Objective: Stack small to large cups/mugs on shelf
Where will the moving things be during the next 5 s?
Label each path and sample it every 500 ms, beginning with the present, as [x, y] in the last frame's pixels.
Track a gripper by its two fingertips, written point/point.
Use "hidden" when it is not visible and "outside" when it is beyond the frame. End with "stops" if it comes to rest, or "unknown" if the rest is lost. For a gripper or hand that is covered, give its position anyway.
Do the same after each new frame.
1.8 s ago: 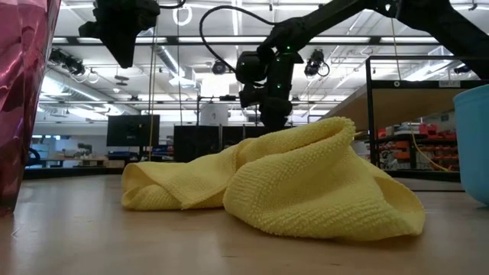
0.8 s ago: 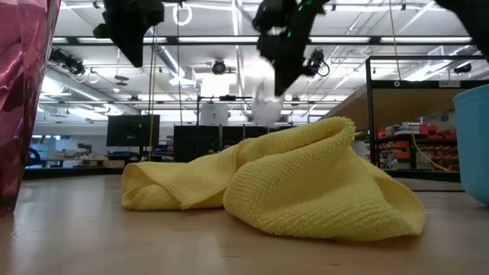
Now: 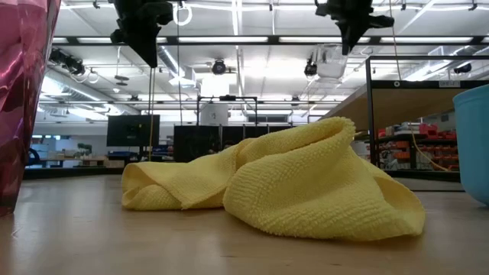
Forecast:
clear glass mug: [330, 61] [341, 77] [346, 91] [349, 93] [365, 75] [386, 52] [389, 54] [388, 60] [394, 62] [399, 64] [402, 65]
robot's left gripper: [155, 68]/[156, 68] [155, 68]/[156, 68] [155, 68]/[156, 68] [157, 68]/[158, 67] [162, 67]/[162, 67] [164, 67]/[164, 67] stops
robot's right gripper: [345, 55]/[345, 55] [356, 71]/[356, 71] [358, 84]/[358, 84] [365, 91]/[365, 91] [365, 51]/[365, 51] [408, 46]/[408, 46] [416, 52]/[416, 52] [410, 56]/[410, 56] [419, 64]/[419, 64] [417, 61]/[418, 61] [415, 58]/[421, 59]

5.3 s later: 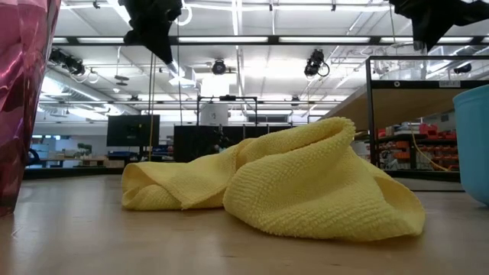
clear glass mug: [403, 65] [403, 65] [403, 65] [403, 65] [403, 65] [402, 65] [397, 65] [392, 65] stops
robot's left gripper: [170, 64]/[172, 63] [226, 47]/[227, 45] [322, 37]/[323, 35] [367, 36]/[368, 33] [373, 46]/[374, 44] [380, 55]/[381, 53] [372, 66]/[373, 65] [377, 60]/[379, 56] [339, 68]/[341, 65] [290, 69]/[291, 68] [271, 78]/[271, 77]
robot's right gripper: [418, 52]/[425, 54] [418, 34]/[423, 37] [417, 33]/[417, 33] [424, 56]/[424, 56] [410, 60]/[410, 60] [404, 60]/[404, 60] [405, 61]/[405, 61] [412, 63]/[412, 63] [421, 12]/[421, 12] outside outside

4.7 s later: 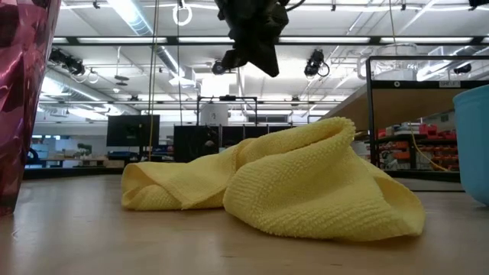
robot's left gripper: [275, 77]/[276, 76] [271, 78]/[272, 77] [274, 76]/[274, 76] [274, 77]/[274, 76] [269, 80]/[270, 79] [259, 85]/[260, 84] [229, 93]/[229, 93] stops

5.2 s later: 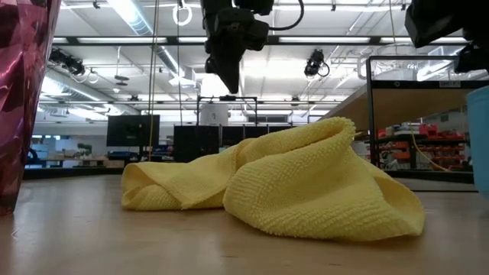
blue mug: [486, 141] [479, 53] [460, 3] [422, 11] [380, 30] [349, 48] [366, 65] [371, 79] [370, 84] stops
robot's left gripper: [234, 95]/[234, 94] [236, 97]/[236, 96] [240, 96]/[240, 96] [240, 97]/[240, 96] [230, 102]/[231, 101] [230, 104]/[231, 104] [230, 104]/[231, 104] [237, 103]/[237, 102] stops
robot's right gripper: outside outside outside outside [351, 19]/[351, 19] [367, 36]/[367, 36] [385, 57]/[385, 57] [396, 67]/[396, 67] [392, 73]/[392, 73] stops

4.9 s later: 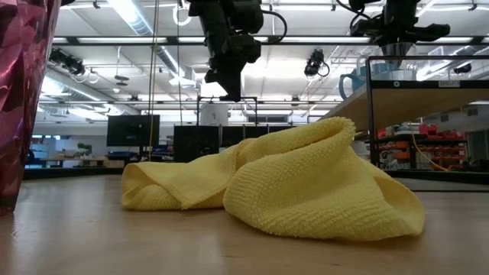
robot's left gripper: [238, 102]/[238, 102] [247, 100]/[247, 99] [308, 70]/[308, 69] [336, 61]/[337, 60] [340, 78]/[341, 77] [335, 83]/[336, 83] [338, 82]/[338, 81] [341, 86]/[342, 85] [337, 89]/[338, 88] [335, 95]/[336, 94] [327, 84]/[327, 84]
robot's right gripper: [389, 72]/[394, 72] [396, 61]/[401, 62] [406, 49]/[407, 49] [394, 49]/[394, 49] [392, 51]/[392, 51] [391, 51]/[391, 51] [397, 67]/[397, 67] [396, 78]/[396, 78] [396, 76]/[396, 76] [397, 75]/[397, 75] [402, 55]/[402, 55]

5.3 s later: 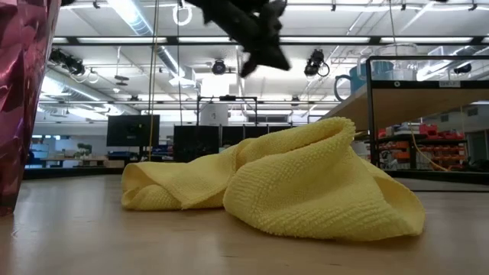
pink faceted tumbler: [14, 95] [14, 95] [14, 95] [14, 95] [14, 95] [24, 94] [95, 74] [166, 55] [232, 39] [280, 38] [328, 37]
robot's left gripper: [293, 69]/[294, 68] [169, 42]/[170, 41] outside outside outside outside/[0, 22] [42, 62]/[44, 61] [126, 54]/[127, 53] [198, 18]/[198, 18] [244, 19]/[244, 18] [286, 2]/[287, 2]
robot's right gripper: [387, 2]/[387, 3] outside outside outside outside outside outside outside [451, 9]/[451, 10] outside outside

